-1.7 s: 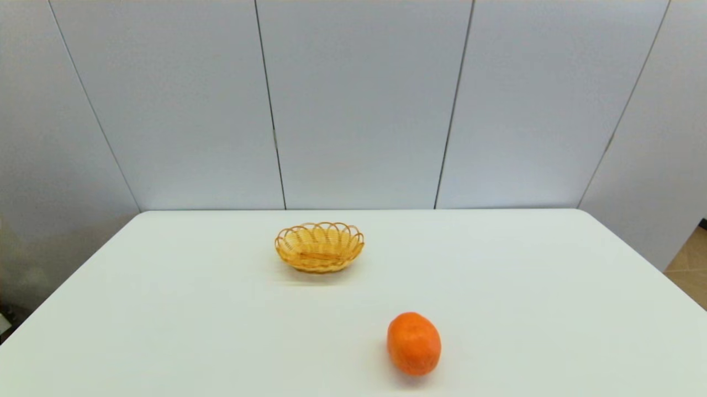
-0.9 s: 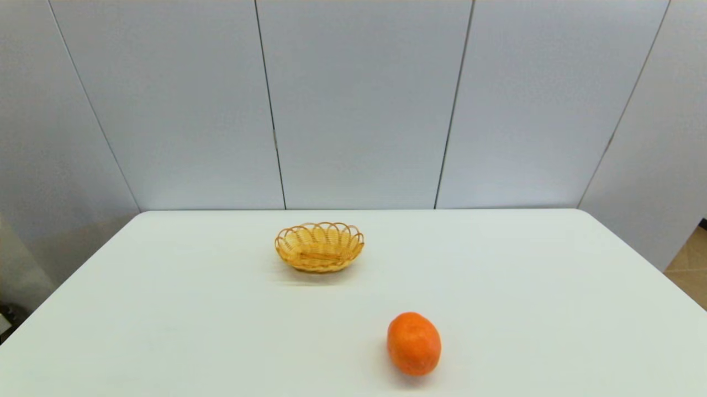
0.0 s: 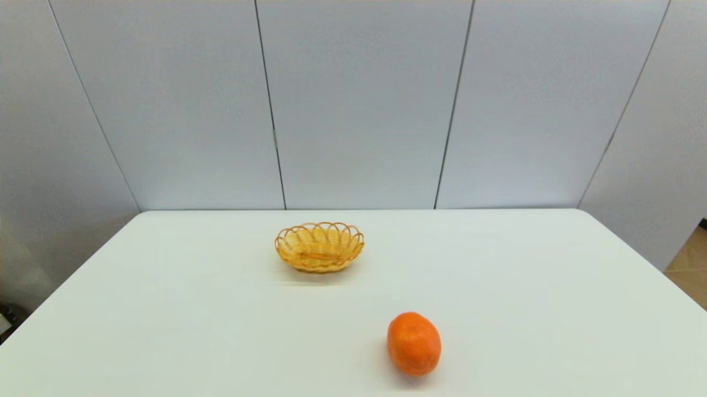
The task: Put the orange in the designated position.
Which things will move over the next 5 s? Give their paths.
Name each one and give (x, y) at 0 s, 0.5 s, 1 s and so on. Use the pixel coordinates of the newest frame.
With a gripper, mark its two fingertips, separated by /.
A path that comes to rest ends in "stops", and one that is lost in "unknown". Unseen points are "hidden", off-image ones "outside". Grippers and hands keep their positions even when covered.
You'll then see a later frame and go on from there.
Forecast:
robot's left gripper: outside outside outside outside outside outside outside outside outside/(14, 367) outside/(57, 224) (143, 121)/(206, 148)

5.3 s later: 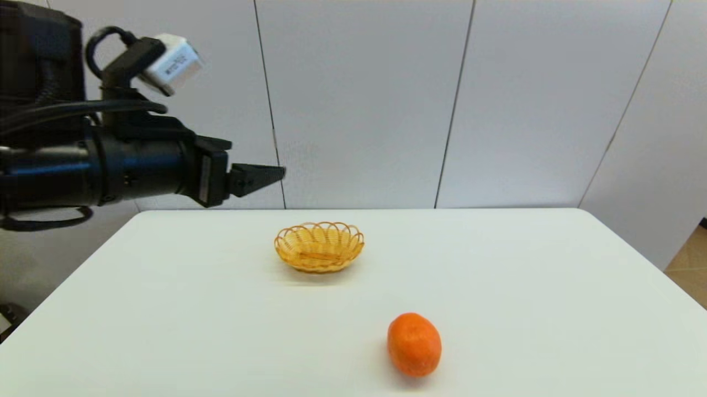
orange: (413, 344) (413, 344) (413, 344) (413, 344) (413, 344) (413, 344) (413, 344) (413, 339) (412, 332) (406, 274) (382, 197)
robot's left gripper: (231, 145)/(285, 172) (339, 194)/(396, 218) (381, 255)/(441, 281) (378, 298)/(435, 329) (376, 307)/(433, 338) (384, 315)/(440, 347) (389, 319)/(444, 349) (390, 323)/(445, 354) (399, 327)/(439, 349) (399, 273)/(440, 290) (373, 184)/(411, 191)

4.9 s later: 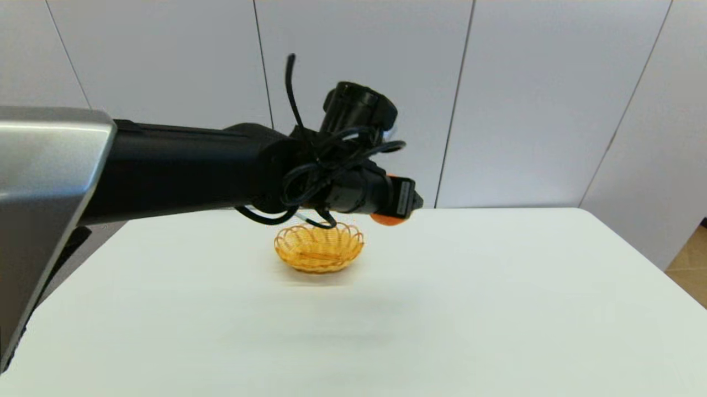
orange: (388, 201) (344, 170) (316, 163) (316, 188) (320, 202) (322, 207) stops
robot's left gripper: (378, 196)/(417, 204) (332, 145)/(365, 152) (305, 158)/(334, 165) (308, 186)/(334, 192) (312, 200)/(338, 206) (314, 204)/(338, 210) (313, 203)/(342, 211) (311, 191)/(344, 199) (302, 154)/(340, 162) (270, 128)/(316, 136) (181, 123)/(241, 134)

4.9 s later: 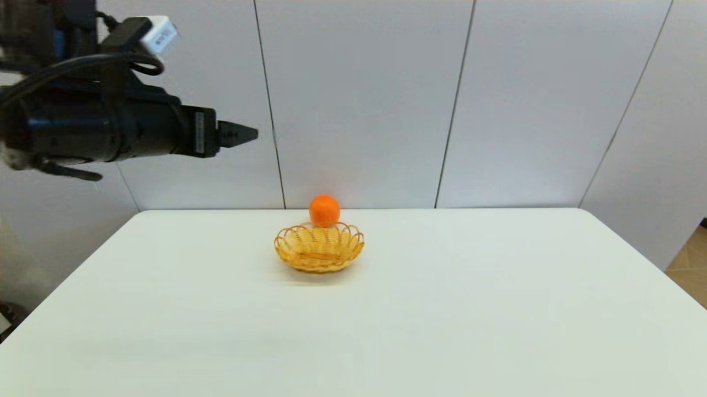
robot's left gripper: (198, 121)/(255, 131) (65, 153)/(141, 170) outside/(21, 271) outside outside outside outside stops

